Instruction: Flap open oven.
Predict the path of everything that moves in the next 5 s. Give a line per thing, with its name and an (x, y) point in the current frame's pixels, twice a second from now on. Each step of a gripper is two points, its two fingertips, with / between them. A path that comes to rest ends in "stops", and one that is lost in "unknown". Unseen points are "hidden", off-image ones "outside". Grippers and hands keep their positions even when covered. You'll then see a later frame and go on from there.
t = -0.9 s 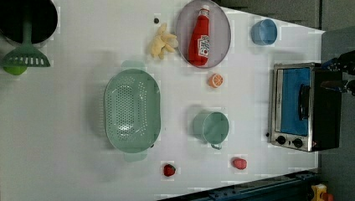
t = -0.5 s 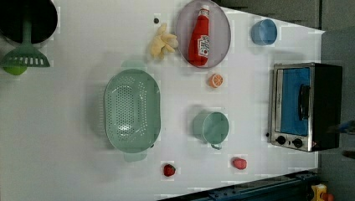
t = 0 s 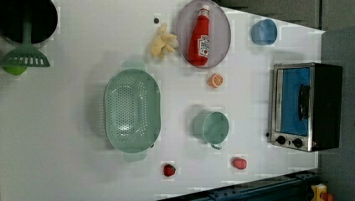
blue oven door with black handle: (295, 102) (295, 102) (295, 102) (295, 102) (295, 102) (295, 102) (295, 102) (295, 102) (290, 101) (280, 101) (270, 100)
black robot gripper: outside (326, 130)/(326, 137) (331, 125)/(329, 128) (334, 116)/(330, 115) (325, 112)/(321, 111) (316, 107)/(312, 106) (309, 104)/(305, 104) (307, 103)/(304, 103) (298, 103)/(294, 103) (280, 103)/(275, 103) (262, 103)/(257, 103)

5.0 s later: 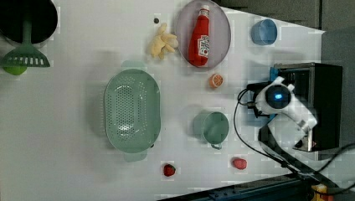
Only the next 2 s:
black robot gripper: (263, 103)/(258, 103) (251, 103)/(246, 103) (254, 102)/(243, 102) (270, 97)/(261, 96) (318, 81)/(315, 89)

